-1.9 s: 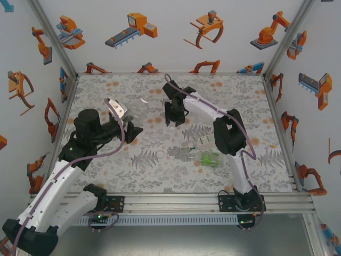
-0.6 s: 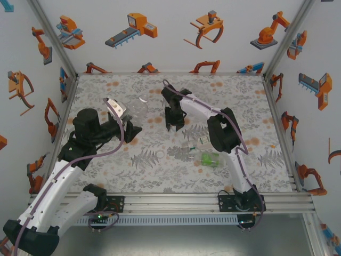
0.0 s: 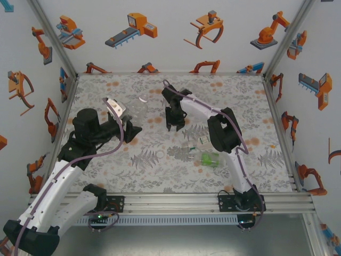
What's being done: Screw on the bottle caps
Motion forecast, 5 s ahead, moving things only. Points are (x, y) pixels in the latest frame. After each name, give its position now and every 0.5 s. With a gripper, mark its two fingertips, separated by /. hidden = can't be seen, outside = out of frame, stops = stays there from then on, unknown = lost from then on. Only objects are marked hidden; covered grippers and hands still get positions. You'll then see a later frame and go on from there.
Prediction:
clear plastic bottle: (136, 111) (136, 111) (136, 111) (136, 111) (136, 111) (135, 111) (135, 111) (135, 111) (135, 111) (138, 114) (141, 117)
white and blue bottle cap: (173, 127) (173, 126) (173, 126) (173, 126) (174, 127) (175, 129) (180, 130) (181, 131) (181, 132) hidden hidden
robot's right gripper: (169, 123)/(176, 123) (169, 121)/(176, 121) (168, 120)/(175, 120) (168, 120)/(175, 120) (168, 121)/(175, 121) (171, 124)/(175, 124) (180, 119)/(186, 122) (184, 112)/(192, 115) (176, 123)/(184, 123) stops

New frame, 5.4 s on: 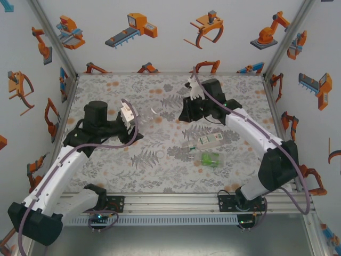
clear plastic bottle: (143, 119) (151, 125) (154, 128) (155, 129) (155, 132) (155, 133) (156, 130) (159, 127) (161, 130) (163, 132) (163, 132)
white and blue bottle cap: hidden (176, 117) (173, 123) (172, 126) (172, 129) (171, 130) (173, 126) (175, 123) (178, 125) (180, 127) (180, 127)
robot's left gripper: (141, 119)/(146, 130) (151, 123)/(153, 136) (153, 126)/(154, 139) (154, 128)/(155, 141) (154, 131)/(155, 143) (153, 131)/(154, 143) (152, 131)/(153, 144) (155, 123)/(156, 136) (157, 126)/(158, 139) (160, 128)/(160, 141) (160, 128)/(160, 141)
robot's right gripper: (177, 110)/(182, 108) (173, 113)/(173, 107) (172, 122)/(171, 114) (171, 125)/(170, 118) (171, 129)/(170, 121) (170, 118)/(173, 119) (175, 124)/(177, 130) (184, 108)/(190, 118) (188, 126)/(189, 114) (181, 126)/(181, 115) (181, 124)/(180, 117)

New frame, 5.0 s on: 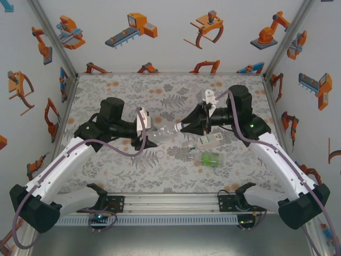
robot's right gripper: (181, 124)/(180, 117) (179, 113)/(182, 115) (181, 116)/(186, 123) (183, 117)/(190, 110) (178, 128)/(178, 115) (179, 128)/(178, 118) (179, 127)/(178, 119) (178, 115)/(181, 116) (179, 113)/(185, 121) (184, 125)/(186, 113) (180, 125)/(179, 114)

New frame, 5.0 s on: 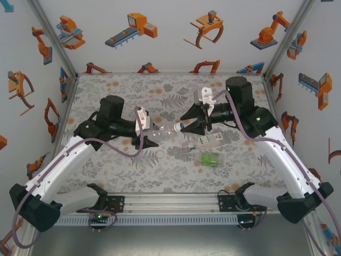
clear plastic bottle: (164, 131) (163, 132) (161, 131) (159, 130) (160, 130) (161, 133) (161, 134) (160, 135) (169, 126) (186, 112) (202, 101)
white and blue bottle cap: (180, 126) (179, 126) (177, 126) (174, 125) (175, 125) (176, 127) (176, 129) (174, 129) (181, 119) (195, 104) (207, 92)
robot's left gripper: (162, 128)/(161, 142) (162, 128)/(161, 142) (161, 128)/(161, 141) (159, 126)/(160, 139) (161, 127)/(161, 139) (162, 129)/(162, 142) (162, 130)/(162, 142) (161, 132)/(161, 144) (157, 132)/(158, 143) (152, 119)/(157, 135) (140, 115)/(151, 125)
robot's right gripper: (180, 125)/(179, 114) (179, 126)/(178, 116) (177, 115)/(178, 114) (183, 117)/(184, 117) (179, 116)/(185, 111) (175, 129)/(175, 117) (173, 130)/(173, 118) (172, 123)/(172, 122) (173, 117)/(176, 119) (186, 101)/(191, 104) (209, 78)/(214, 79)

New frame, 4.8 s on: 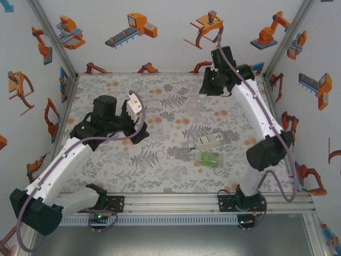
clear plastic bottle: (196, 103) (212, 98) stops
white and blue bottle cap: (203, 94) (214, 87) stops
clear bottle with green label: (207, 158) (207, 158) (207, 158) (207, 158) (207, 158) (207, 158) (204, 158) (193, 149) (178, 128) (172, 120) (172, 117)
robot's left gripper: (143, 113)/(152, 127) (139, 116)/(150, 125) (138, 116)/(149, 125) (139, 116)/(150, 124) (142, 113)/(152, 121) (141, 114)/(152, 122) (141, 116)/(152, 124) (147, 113)/(155, 126) (166, 106)/(169, 122) (173, 109)/(173, 118) (171, 106)/(171, 116)
robot's right gripper: (203, 83)/(208, 84) (212, 81)/(217, 80) (212, 74)/(223, 73) (207, 101)/(216, 95) (205, 164)/(206, 150) (201, 165)/(202, 152) (201, 165)/(202, 156) (186, 151)/(189, 143) (171, 128)/(172, 119) (171, 129)/(173, 116) (172, 129)/(175, 120)

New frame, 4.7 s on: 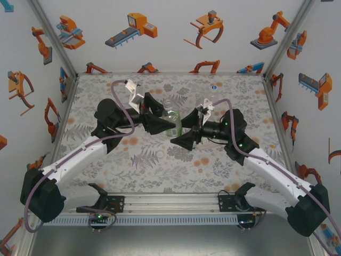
clear bottle with green label: (172, 120) (172, 115) (170, 110) (169, 106) (135, 96) (115, 95) (112, 97) stops
robot's left gripper: (172, 107)/(172, 117) (171, 103)/(171, 118) (175, 103)/(175, 116) (174, 104)/(174, 113) (138, 96)/(142, 102) (117, 94)/(123, 99) (112, 96)/(119, 100) (109, 95)/(117, 98) stops
robot's right gripper: (173, 131)/(176, 118) (172, 127)/(175, 118) (169, 122)/(171, 113) (169, 122)/(172, 110) (169, 136)/(177, 130) (139, 152)/(146, 147) (136, 160)/(142, 156) (134, 160)/(140, 156) (134, 162)/(140, 157) (129, 161)/(135, 156) (129, 163)/(135, 158)

